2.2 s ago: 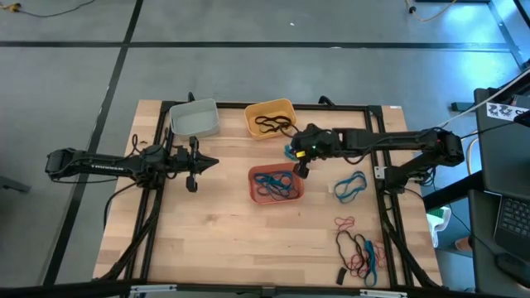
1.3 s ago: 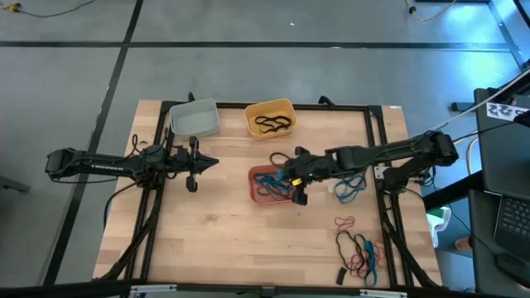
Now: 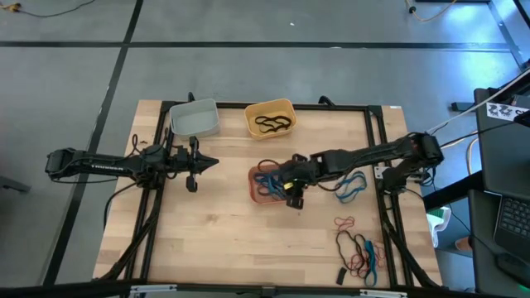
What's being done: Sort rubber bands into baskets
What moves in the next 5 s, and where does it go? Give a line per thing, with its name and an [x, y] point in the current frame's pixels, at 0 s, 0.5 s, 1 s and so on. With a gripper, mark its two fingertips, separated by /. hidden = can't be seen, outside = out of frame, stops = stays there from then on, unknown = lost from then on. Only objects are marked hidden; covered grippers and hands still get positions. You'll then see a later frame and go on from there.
thin blue rubber band: [350, 187] [350, 187] [350, 187] [350, 187] [349, 187] [345, 187] [342, 187] [317, 167] [297, 163] [284, 178] [281, 182]
robot's right gripper: [284, 191]/[286, 182] [304, 184]/[307, 175] [327, 185]/[331, 178] [334, 191]/[339, 185] [331, 193]/[337, 188] [333, 189]/[334, 188] [322, 178]/[322, 178] [311, 165]/[312, 164] [291, 162]/[291, 161] [282, 177]/[282, 176] [280, 186]/[280, 185]

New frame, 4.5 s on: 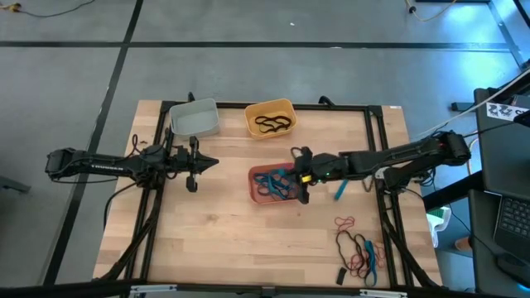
robot's right gripper: [282, 177]/[282, 176] [280, 186]/[280, 185] [279, 190]/[281, 182] [278, 189]/[280, 180] [278, 189]/[280, 180] [277, 188]/[279, 179] [282, 183]/[284, 173] [293, 179]/[296, 169] [306, 179]/[309, 169] [315, 178]/[319, 169] [323, 181]/[328, 172]

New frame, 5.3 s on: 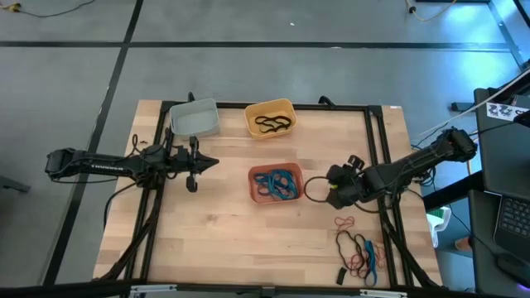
wide blue rubber band: hidden hidden hidden [343, 186] hidden hidden hidden hidden hidden hidden [312, 168]
robot's right gripper: [330, 183]/[336, 174] [343, 181]/[350, 175] [343, 177]/[350, 173] [339, 186]/[346, 181] [339, 191]/[347, 187] [336, 192]/[345, 189] [338, 190]/[342, 188] [336, 187]/[337, 187] [329, 181]/[330, 180] [325, 176]/[325, 176] [317, 169]/[317, 169]

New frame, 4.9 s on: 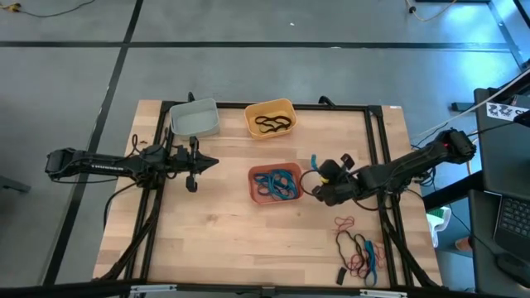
wide blue rubber band: [316, 168] [296, 167] [288, 173] [278, 177] [276, 179] stops
robot's right gripper: [319, 171]/[319, 171] [304, 172]/[304, 172] [296, 177]/[296, 177] [286, 178]/[286, 178] [282, 176]/[282, 176] [281, 183]/[285, 173] [284, 180]/[288, 169] [293, 187]/[296, 176] [303, 195]/[306, 183] [311, 200]/[316, 189] [322, 208]/[328, 199]

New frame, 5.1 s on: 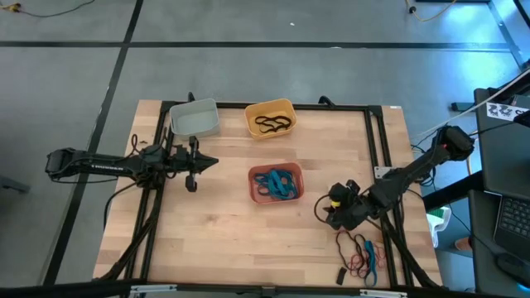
thin pink rubber band: [344, 224] hidden hidden hidden hidden hidden [304, 215] [290, 200] [271, 181] [248, 165] [241, 163]
robot's left gripper: [218, 161]/[218, 161] [218, 161]/[218, 161] [218, 160]/[218, 160] [218, 159]/[218, 160] [218, 159]/[218, 160] [218, 159]/[218, 160] [218, 159]/[218, 160] [218, 159]/[218, 161] [218, 155]/[218, 163] [227, 156]/[227, 165] [242, 161]/[242, 171]
robot's right gripper: [324, 209]/[330, 199] [328, 216]/[333, 207] [335, 229]/[339, 219] [336, 224]/[341, 214] [336, 220]/[339, 214] [332, 218]/[332, 217] [307, 214]/[308, 214] [287, 195]/[288, 195] [268, 176]/[268, 176] [248, 159]/[248, 159] [243, 156]/[243, 156]

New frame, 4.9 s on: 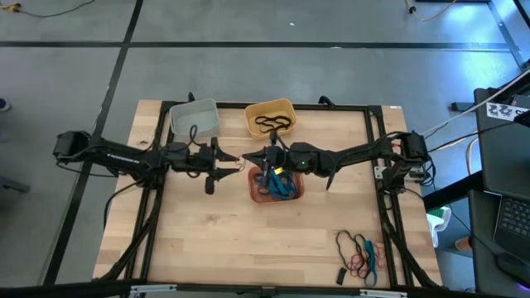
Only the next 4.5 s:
thin pink rubber band: [241, 163] [241, 164] [242, 166] [243, 161] [226, 136] [207, 117] hidden hidden hidden [201, 121]
robot's left gripper: [240, 160]/[239, 170] [246, 161]/[245, 167] [246, 164]/[246, 164] [243, 155]/[243, 155] [226, 124]/[226, 124] [207, 102]/[207, 102] [200, 109]/[200, 109] [201, 115]/[203, 117] [205, 127]/[209, 131] [235, 146]/[237, 151]
robot's right gripper: [243, 156]/[243, 156] [242, 160]/[242, 160] [242, 163]/[242, 163] [248, 165]/[248, 156] [263, 181]/[263, 171] [274, 204]/[272, 194] stops

